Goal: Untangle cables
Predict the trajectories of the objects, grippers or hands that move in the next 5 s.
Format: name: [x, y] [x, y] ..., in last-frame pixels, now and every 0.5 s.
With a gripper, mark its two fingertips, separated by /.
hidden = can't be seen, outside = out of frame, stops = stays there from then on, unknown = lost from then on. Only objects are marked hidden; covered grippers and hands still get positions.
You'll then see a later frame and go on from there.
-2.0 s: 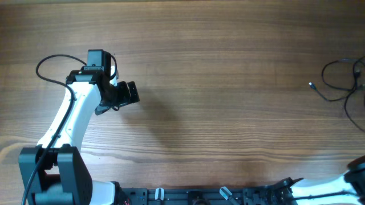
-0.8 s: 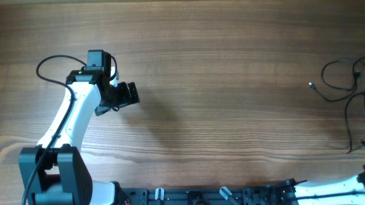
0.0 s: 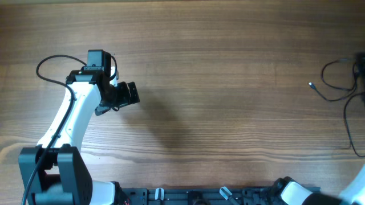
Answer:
looped black USB cable: [342, 80] [342, 80] [342, 80] [342, 80] [343, 79] [346, 78] [349, 76] [349, 73] stops
thin black cable: [352, 124] [352, 124] [352, 124] [352, 124] [353, 125] [356, 130] [359, 135] [360, 138] stops
robot's right gripper: [361, 56]/[364, 67] [322, 69]/[322, 69] [336, 57]/[336, 57] [321, 63]/[322, 63] [320, 79]/[320, 79] outside outside [330, 70]/[330, 70] [303, 24]/[303, 24] [291, 79]/[291, 79] [301, 164]/[302, 163]

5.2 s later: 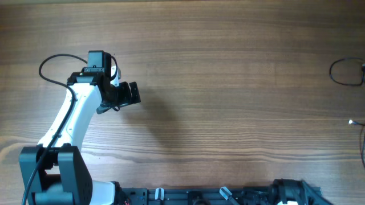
robot's left gripper: [113, 105]/[139, 98] [113, 104]/[139, 97] [113, 106]/[139, 99] [113, 106]/[139, 99] [113, 106]/[139, 99] [113, 106]/[139, 99] [113, 106]/[139, 98] [113, 105]/[139, 98] [114, 102]/[140, 95] [99, 100]/[129, 94] [94, 110]/[126, 104]
robot's right gripper: [294, 184]/[302, 179] outside [331, 125]/outside [256, 101]/[287, 93] [248, 114]/[274, 110] [248, 119]/[273, 118] [249, 118]/[275, 116] [252, 115]/[279, 112] [252, 115]/[279, 112] [252, 115]/[279, 112] [255, 110]/[284, 105]

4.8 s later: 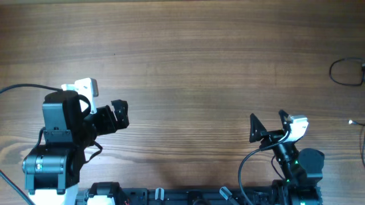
robot's left gripper: [95, 110]/[126, 104] [94, 111]/[125, 104] [94, 112]/[126, 105] [94, 112]/[126, 106] [94, 112]/[126, 106] [82, 141]/[116, 138] [80, 161]/[114, 162] [105, 100]/[136, 115] [98, 103]/[123, 102] [99, 111]/[124, 106] [99, 111]/[124, 106]
robot's right gripper: [253, 114]/[280, 111] [257, 106]/[290, 98] [256, 108]/[287, 102] [256, 108]/[287, 103] [258, 107]/[289, 102] stops

